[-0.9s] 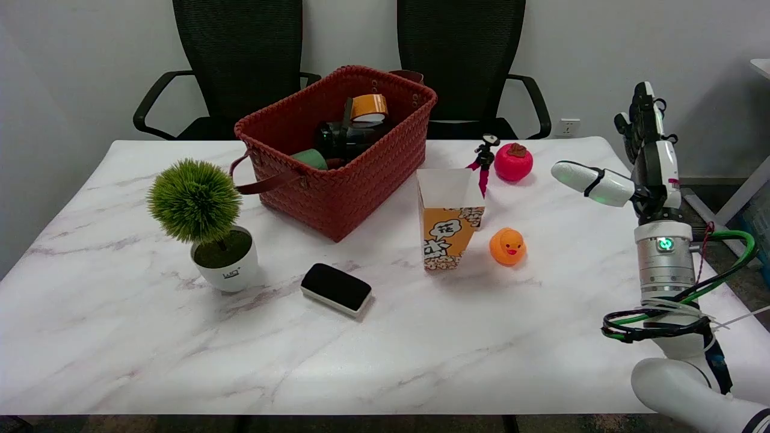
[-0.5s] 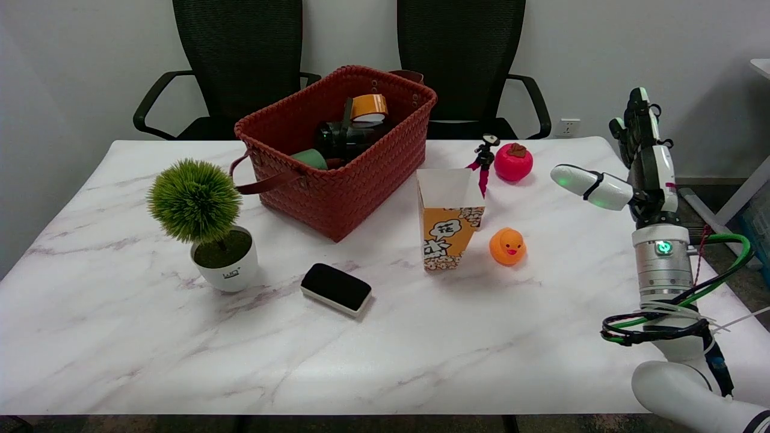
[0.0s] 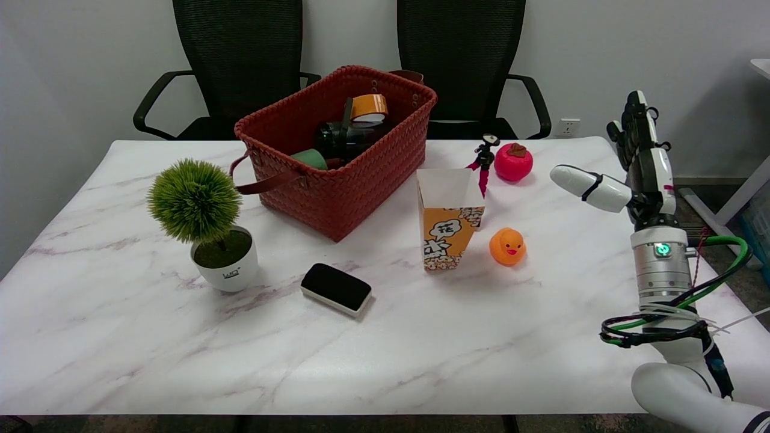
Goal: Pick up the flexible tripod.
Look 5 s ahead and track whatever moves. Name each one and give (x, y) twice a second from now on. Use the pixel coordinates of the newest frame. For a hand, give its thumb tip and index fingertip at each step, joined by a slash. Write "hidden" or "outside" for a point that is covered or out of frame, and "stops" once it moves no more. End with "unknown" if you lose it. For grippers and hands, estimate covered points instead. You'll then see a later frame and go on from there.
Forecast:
five-fingered robot hand: (553, 173)/(636, 93) (551, 169)/(629, 95) (550, 158)/(620, 97) (537, 150)/(598, 95) (515, 145)/(571, 95) (496, 144)/(549, 98) (479, 147)/(529, 103) (469, 153)/(517, 108) (461, 158)/(508, 114) (455, 162)/(500, 119) (452, 164)/(496, 121)

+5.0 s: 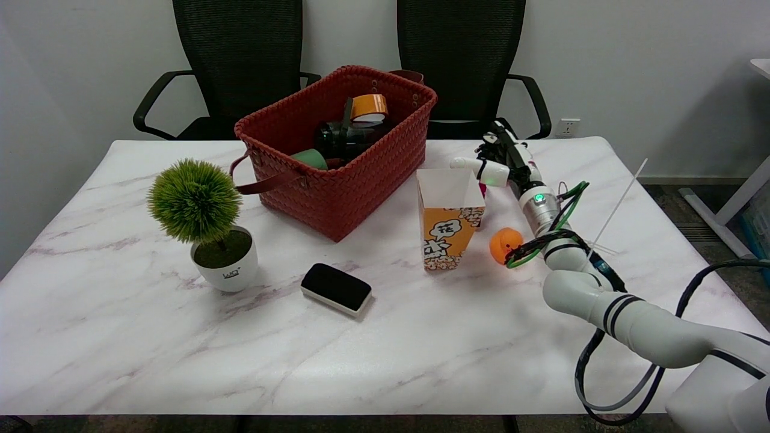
pink and black flexible tripod: (480, 179) (480, 180) (481, 182) (481, 184) (484, 187) (488, 188) (490, 185) (492, 178) (493, 159) (494, 133) (494, 111)
five-fingered robot hand: (452, 164)/(496, 121) (452, 162)/(487, 127) (453, 161)/(484, 130) (453, 160)/(481, 133) (456, 160)/(480, 146) (460, 157)/(484, 152) (462, 152)/(486, 150) (465, 142)/(489, 142) (468, 125)/(492, 124) (465, 98)/(491, 95) (462, 73)/(488, 69)

